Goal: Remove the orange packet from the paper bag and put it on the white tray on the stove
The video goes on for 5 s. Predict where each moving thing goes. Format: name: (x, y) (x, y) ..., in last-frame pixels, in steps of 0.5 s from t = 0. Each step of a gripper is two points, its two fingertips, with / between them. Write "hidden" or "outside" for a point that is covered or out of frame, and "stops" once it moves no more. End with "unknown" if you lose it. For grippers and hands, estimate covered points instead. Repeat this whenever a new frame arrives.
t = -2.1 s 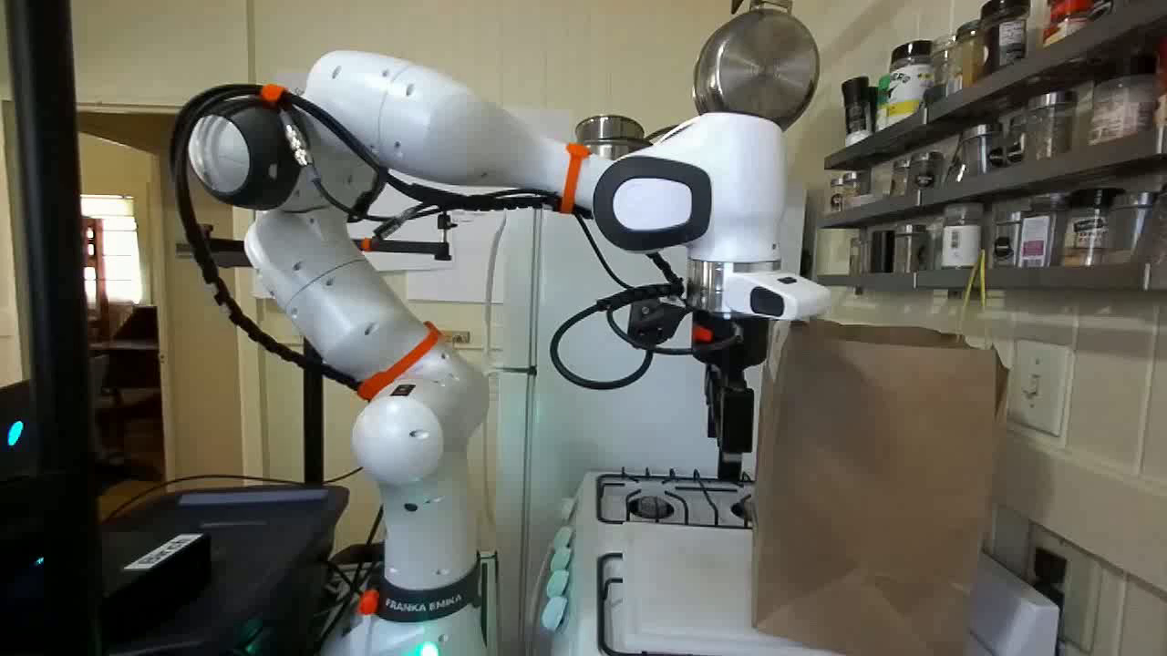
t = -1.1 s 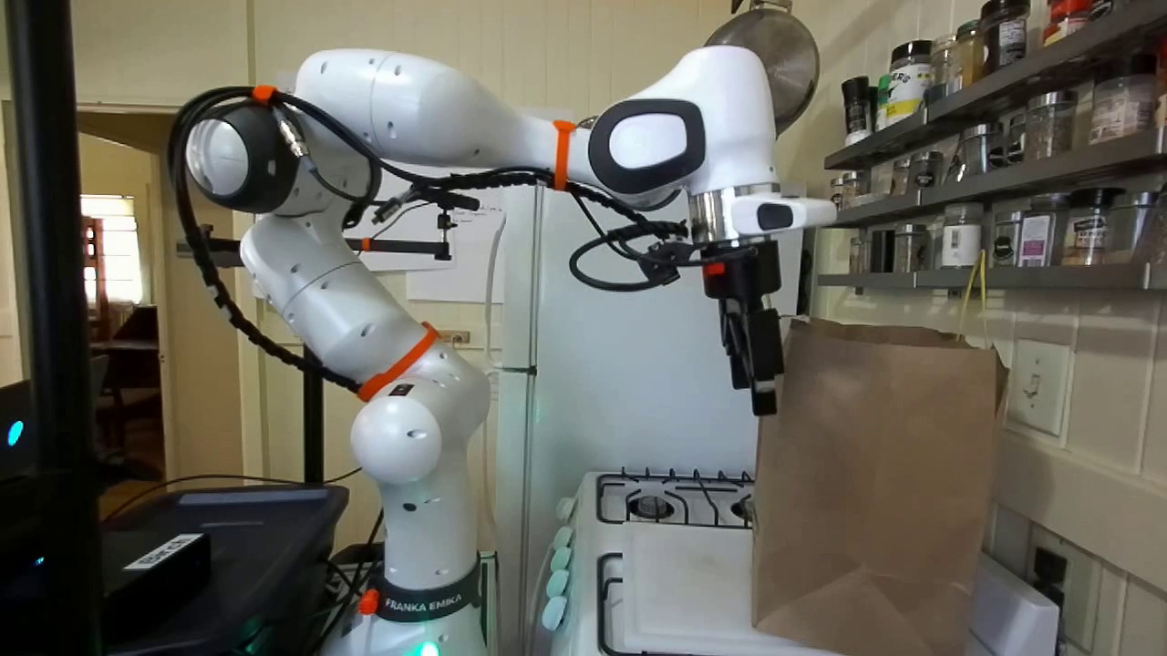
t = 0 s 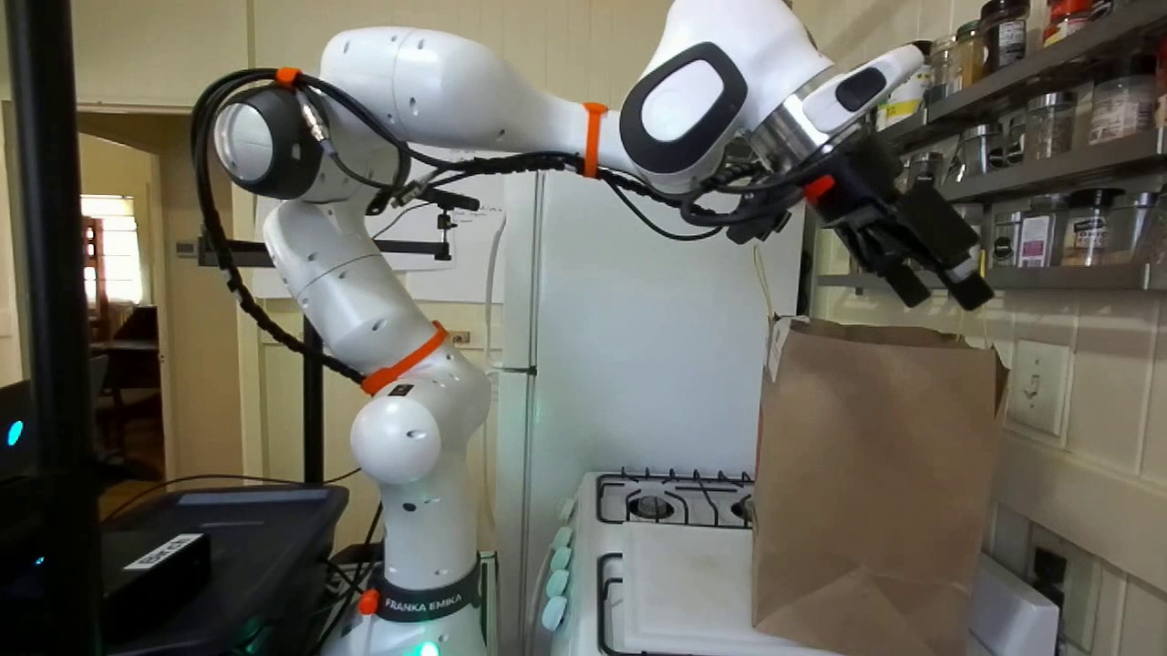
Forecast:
gripper: (981, 302)/(922, 303) (1012, 320)/(952, 306) (1014, 319)/(954, 305) (979, 311)/(925, 300) (914, 314)/(872, 295) (882, 346)/(846, 320) (872, 383)/(833, 354) (852, 396)/(820, 374) (841, 389)/(832, 384) (862, 355)/(862, 355) (902, 326)/(889, 322)

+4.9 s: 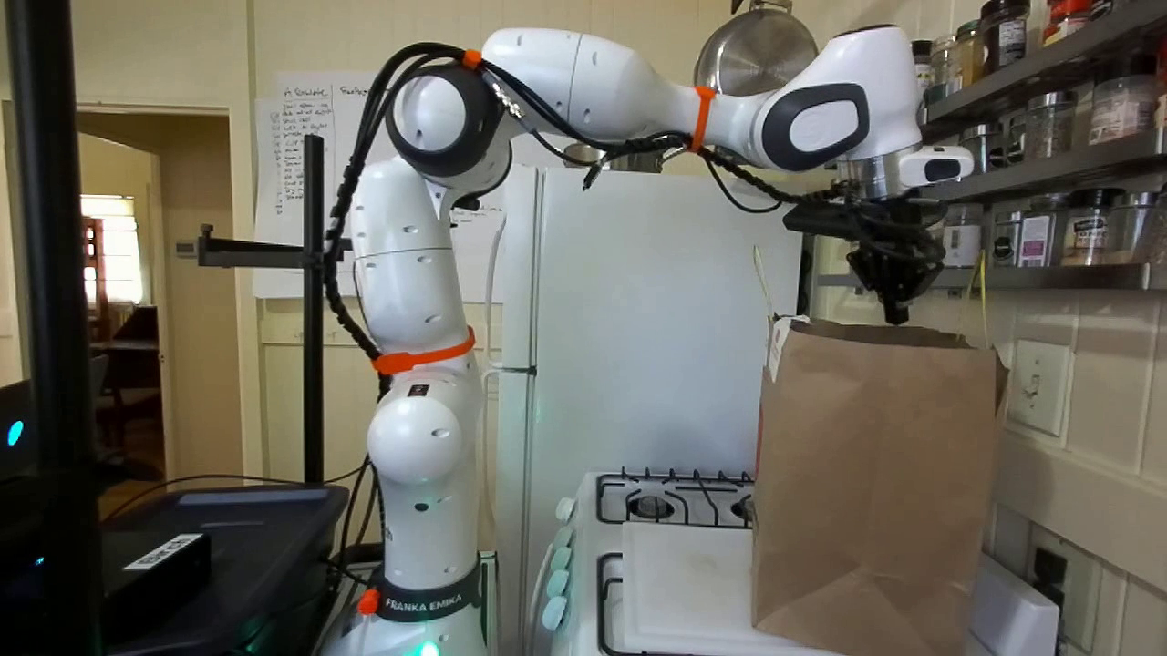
gripper: (901, 324)/(896, 323) (889, 353)/(856, 340) (877, 385)/(830, 361) (872, 398)/(825, 373) (876, 388)/(829, 363) (879, 373)/(831, 349) (889, 366)/(839, 343) (888, 373)/(839, 348) (876, 383)/(829, 356) (860, 396)/(816, 366) (842, 412)/(802, 379)

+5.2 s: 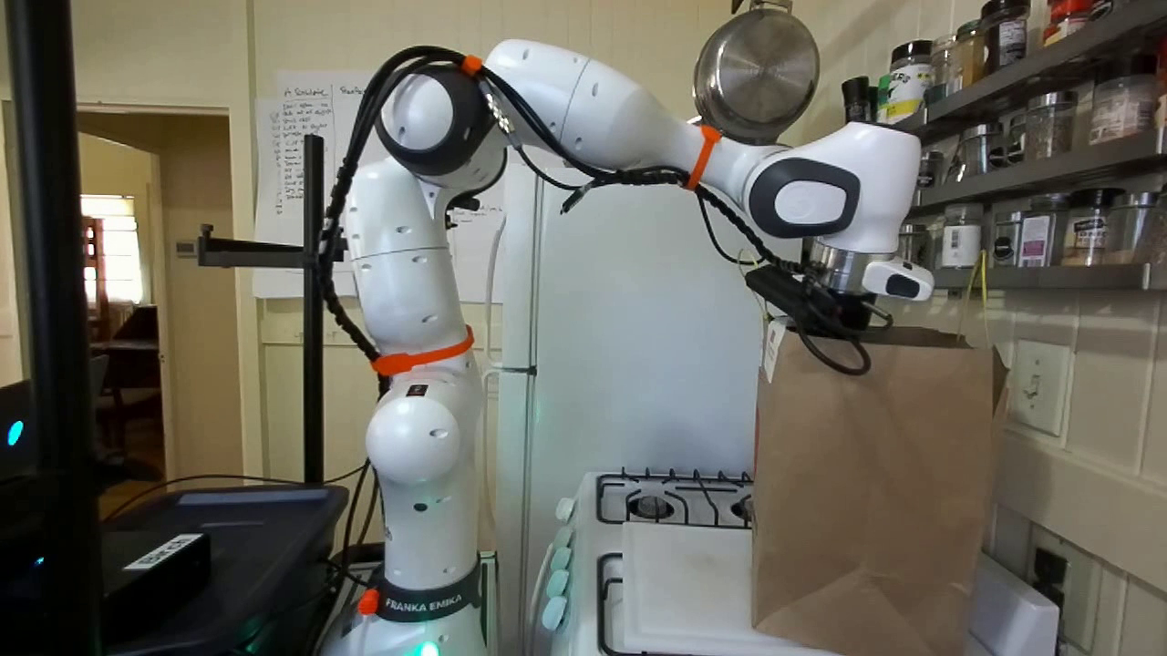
orange packet: hidden hidden hidden hidden hidden hidden (880, 302) (869, 268) (826, 252) (782, 236) (755, 254)
gripper: (835, 419)/(796, 385) (824, 436)/(786, 401) (820, 441)/(785, 410) (808, 435)/(796, 424) (822, 409)/(822, 408) (857, 356)/(857, 356) (889, 309)/(888, 309) (892, 244)/(891, 244) (850, 210)/(850, 210) (796, 231)/(796, 231) (761, 271)/(760, 271)

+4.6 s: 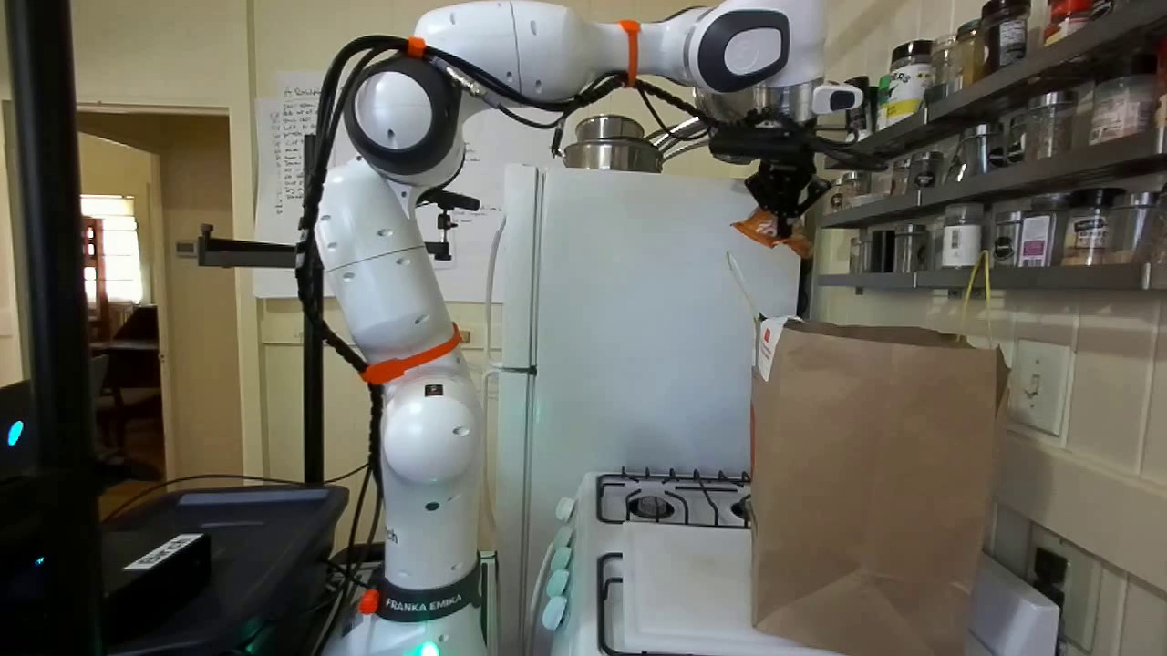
orange packet: (773, 233) (750, 260) (735, 284) (742, 300) (742, 296) (736, 291) (721, 303) (703, 327) (686, 350) (678, 391) (667, 426)
gripper: (787, 239)/(786, 239) (756, 277)/(756, 277) (747, 296)/(747, 296) (758, 311)/(757, 311) (755, 306)/(754, 306) (748, 293)/(748, 292) (725, 297)/(724, 297) (692, 306)/(691, 306) (677, 338)/(677, 338) (670, 376)/(669, 376) (658, 414)/(658, 414)

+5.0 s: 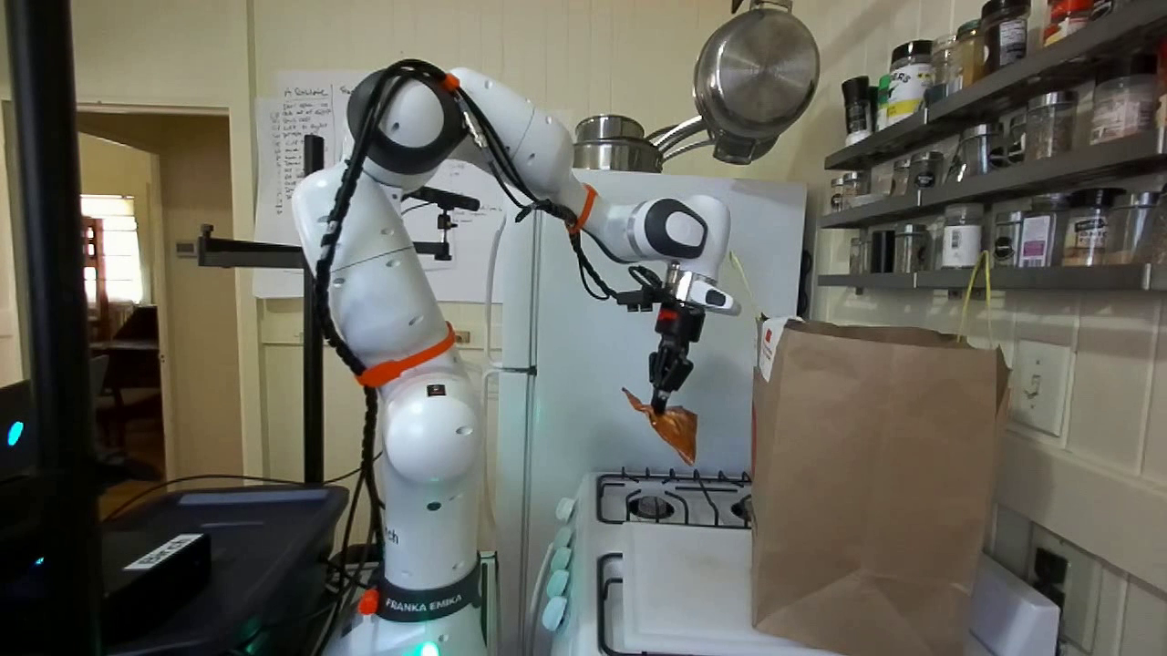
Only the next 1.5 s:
orange packet: (667, 426) (657, 454) (649, 485) (665, 542)
gripper: (658, 414)/(658, 414) (638, 441)/(638, 441) (632, 460)/(632, 460) (653, 471)/(645, 470)

